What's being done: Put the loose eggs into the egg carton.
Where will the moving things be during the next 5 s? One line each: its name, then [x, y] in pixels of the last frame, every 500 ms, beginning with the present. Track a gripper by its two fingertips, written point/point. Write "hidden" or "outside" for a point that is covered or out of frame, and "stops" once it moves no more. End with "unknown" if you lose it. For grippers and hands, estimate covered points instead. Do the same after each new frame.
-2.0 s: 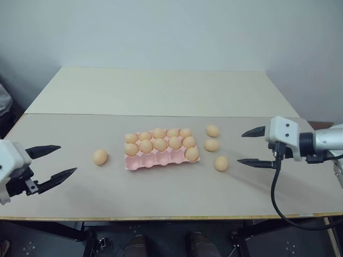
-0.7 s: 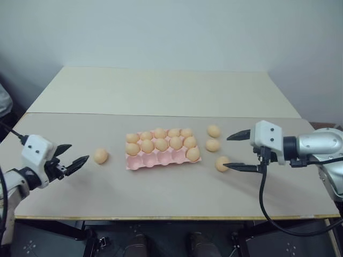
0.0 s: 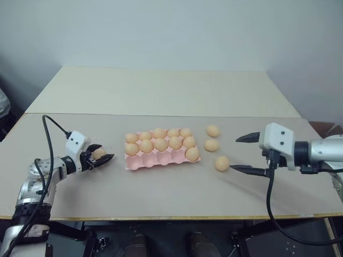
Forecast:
brown egg: [99, 155] [99, 154] [144, 134] [174, 141] [181, 153] [179, 156] stops
left gripper: [102, 146]/[115, 154] [105, 147]/[114, 154] [157, 126]/[162, 137] [188, 135]/[190, 146] [194, 140]/[196, 156] [158, 131]/[161, 152] [130, 130]/[133, 153] [120, 128]/[125, 154] [126, 129]/[130, 156] [126, 130]/[132, 157] [123, 132]/[129, 159]
right gripper: [235, 141]/[229, 166] [236, 142]/[230, 167] [239, 141]/[230, 166] [243, 145]/[232, 169] [245, 145]/[233, 169] [247, 145]/[235, 170] [245, 146]/[235, 170] [241, 145]/[231, 168] [226, 150]/[218, 169] [220, 154]/[212, 170] [212, 154]/[207, 166]

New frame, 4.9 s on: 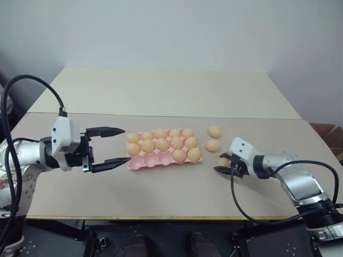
brown egg: [224, 164] [190, 155] [167, 152] [163, 157] [163, 157] [163, 157] [162, 157] [162, 157] [162, 157] hidden hidden
brown egg: [213, 146] hidden hidden hidden [212, 146] [211, 145] [211, 145] [211, 145] [212, 143] [177, 149] [146, 154]
left gripper: [125, 131]/[131, 158] [113, 137]/[121, 162] [106, 141]/[115, 165] [105, 140]/[115, 164] [105, 138]/[114, 162] [104, 135]/[114, 159] [104, 135]/[114, 159] [106, 133]/[117, 157] [106, 137]/[116, 160] [99, 142]/[110, 164] [94, 147]/[106, 168]
right gripper: [219, 156]/[213, 168] [185, 147]/[180, 160] [163, 139]/[158, 157] [175, 138]/[168, 159] [230, 142]/[221, 164] [248, 145]/[237, 164] [229, 134]/[217, 152] [212, 136]/[202, 152] [211, 137]/[204, 147] [175, 142]/[170, 154] [145, 146]/[140, 161]

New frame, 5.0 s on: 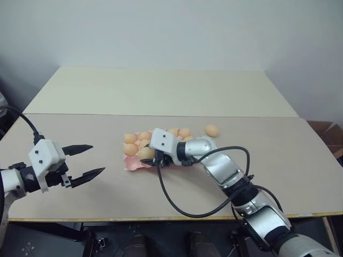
brown egg: [212, 131] [212, 131] [212, 131] [212, 131] [212, 131] [214, 129] [211, 129] [191, 129] [163, 128] [134, 148] [129, 155]
left gripper: [94, 147]/[106, 168] [95, 141]/[107, 162] [96, 136]/[108, 157] [98, 133]/[110, 155] [99, 134]/[111, 156] [101, 134]/[113, 156] [103, 135]/[114, 157] [98, 137]/[111, 159] [91, 142]/[104, 162] [88, 144]/[101, 164] [87, 144]/[100, 164]
right gripper: [145, 146]/[140, 161] [184, 140]/[176, 157] [224, 134]/[213, 153] [240, 131]/[226, 148] [234, 124]/[219, 140] [216, 120]/[203, 131] [209, 121]/[200, 132] [191, 122]/[185, 133] [165, 121]/[157, 133] [137, 141]/[129, 154] [146, 140]/[139, 157]

